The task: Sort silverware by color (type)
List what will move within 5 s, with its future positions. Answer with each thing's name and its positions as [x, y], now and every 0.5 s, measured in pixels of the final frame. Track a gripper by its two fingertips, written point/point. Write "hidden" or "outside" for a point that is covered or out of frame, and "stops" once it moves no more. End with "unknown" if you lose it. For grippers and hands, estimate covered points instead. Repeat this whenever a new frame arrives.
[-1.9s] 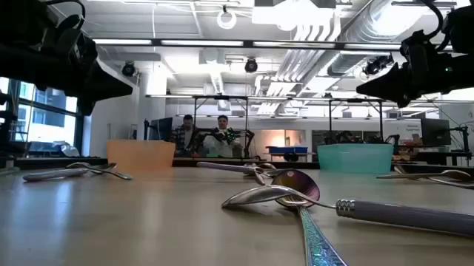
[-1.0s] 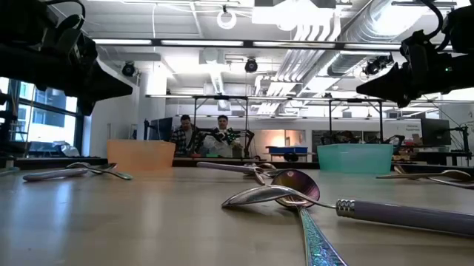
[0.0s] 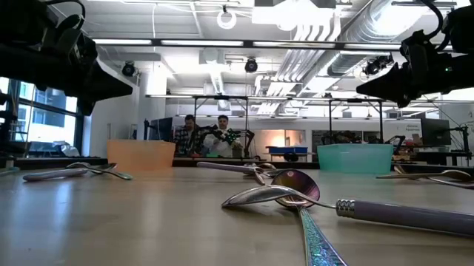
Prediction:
gold spoon: [267, 168] [267, 168] [267, 168] [267, 168] [267, 168] [267, 168] [267, 168] [269, 168] [270, 168] [273, 167] [283, 136]
robot's left gripper: [131, 91]/[131, 91] [131, 91]/[131, 91] [133, 79]/[133, 79] [134, 66]/[134, 66] [135, 68]/[135, 68] [136, 85]/[136, 85] stops
robot's right gripper: [358, 91]/[358, 91] [358, 91]/[358, 91] [352, 43]/[352, 43] [302, 58]/[302, 58] [270, 114]/[270, 114] [259, 142]/[263, 141] [254, 164]/[256, 163] [262, 167]/[263, 166] [264, 166]/[266, 166] [268, 170]/[268, 170] [274, 133]/[274, 133]

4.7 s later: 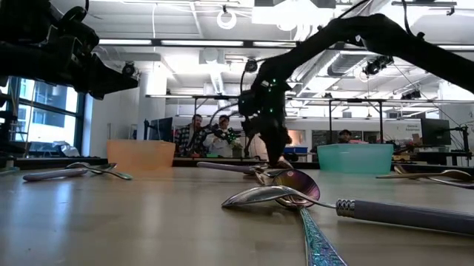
gold spoon: [276, 166] [288, 117] [298, 78] hidden hidden hidden hidden hidden hidden hidden hidden
robot's left gripper: [137, 84]/[137, 84] [137, 84]/[137, 84] [136, 89]/[136, 89] [137, 80]/[137, 80] [138, 69]/[138, 69] [138, 70]/[138, 70] [137, 76]/[137, 76] stops
robot's right gripper: [273, 164]/[273, 164] [275, 112]/[275, 112] [316, 45]/[316, 45] outside outside outside outside outside outside [460, 69]/[460, 69] [265, 131]/[265, 131]

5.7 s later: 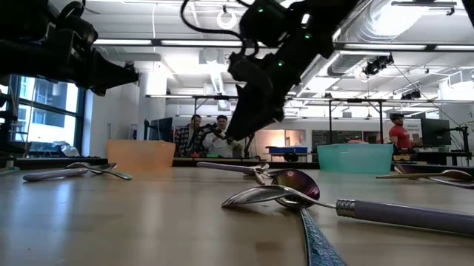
purple-handled silver spoon: [235, 168] [232, 162] [229, 155] [248, 136] [279, 114] hidden hidden hidden hidden hidden hidden
robot's left gripper: [138, 77]/[138, 77] [138, 81]/[138, 81] [138, 81]/[138, 81] [136, 89]/[136, 89] [135, 92]/[135, 92] [136, 89]/[136, 89] [137, 86]/[137, 86] [137, 83]/[137, 83] [137, 79]/[137, 79] [134, 100]/[134, 100] [112, 112]/[112, 112]
robot's right gripper: [227, 136]/[234, 140] [233, 172]/[236, 171] [240, 175]/[240, 175] [223, 130]/[223, 130] [310, 123]/[311, 123] [346, 146]/[346, 146] [350, 153]/[351, 153] [342, 148]/[348, 148] [311, 116]/[311, 116] [301, 94]/[301, 94] [304, 94]/[304, 94]

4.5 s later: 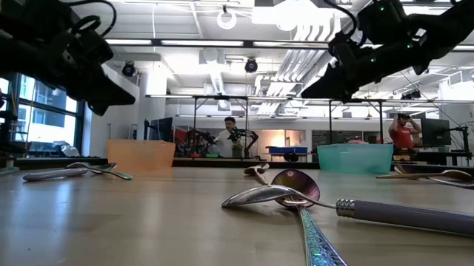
iridescent spoon: [99, 170] [99, 170] [99, 170] [99, 170] [100, 169] [127, 130] [135, 134] hidden hidden hidden hidden
purple-handled silver spoon: [66, 173] [66, 173] [66, 173] [64, 173] [49, 173] stops
robot's left gripper: [134, 100]/[134, 100] [112, 112]/[112, 112] [106, 148]/[101, 147] [99, 173]/[87, 175] [101, 172]/[100, 173] [145, 126]/[145, 126] [147, 129]/[148, 129] [140, 149]/[140, 149] [140, 146]/[143, 146] [166, 100]/[166, 100] [163, 83]/[163, 83]
robot's right gripper: [301, 94]/[301, 94] [304, 94]/[304, 94] [307, 98]/[307, 98] [307, 98]/[307, 98] [307, 99]/[307, 99] [307, 100]/[307, 100] [307, 100]/[307, 100] [307, 99]/[307, 99] [308, 100]/[308, 100] stops

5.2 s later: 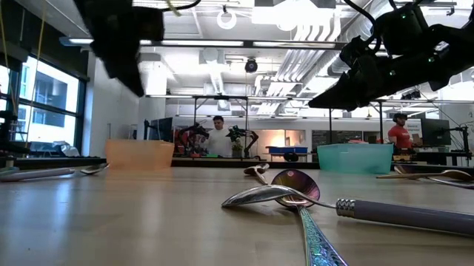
iridescent spoon: [7, 171] [7, 171] [7, 171] [7, 171] hidden hidden [10, 174] [10, 173] [65, 136] [126, 114] [134, 138]
robot's left gripper: [139, 97]/[139, 97] [80, 118]/[80, 117] [78, 139]/[81, 135] [89, 124]/[85, 111] outside outside outside outside [103, 122]/[103, 121] [150, 113]/[151, 113] [151, 137]/[152, 137]

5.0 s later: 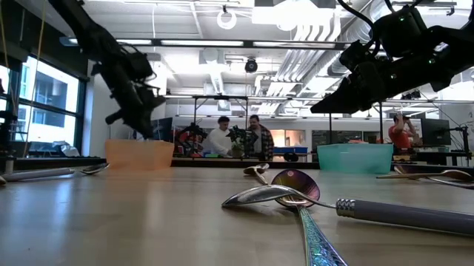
iridescent spoon: [134, 138] [130, 160] [131, 163] stops
gold spoon: [431, 175] [431, 175] [431, 175] [431, 175] [433, 166] [436, 151] [439, 136] hidden hidden hidden hidden
iridescent spoon: [430, 178] [430, 178] [430, 178] [430, 178] [432, 178] [435, 177] [439, 176] stops
robot's left gripper: [151, 137]/[152, 137] [152, 144]/[156, 143] [175, 109]/[176, 108] [185, 83]/[185, 83] [182, 90]/[182, 90] [183, 87]/[183, 86] [184, 86]/[184, 86] [184, 85]/[184, 85] stops
robot's right gripper: [311, 110]/[311, 110] [311, 109]/[311, 109] [311, 116]/[311, 116] [374, 145]/[373, 145] [412, 174]/[404, 173] [422, 191]/[419, 190] [412, 165]/[412, 165] [437, 90]/[437, 90] outside outside outside

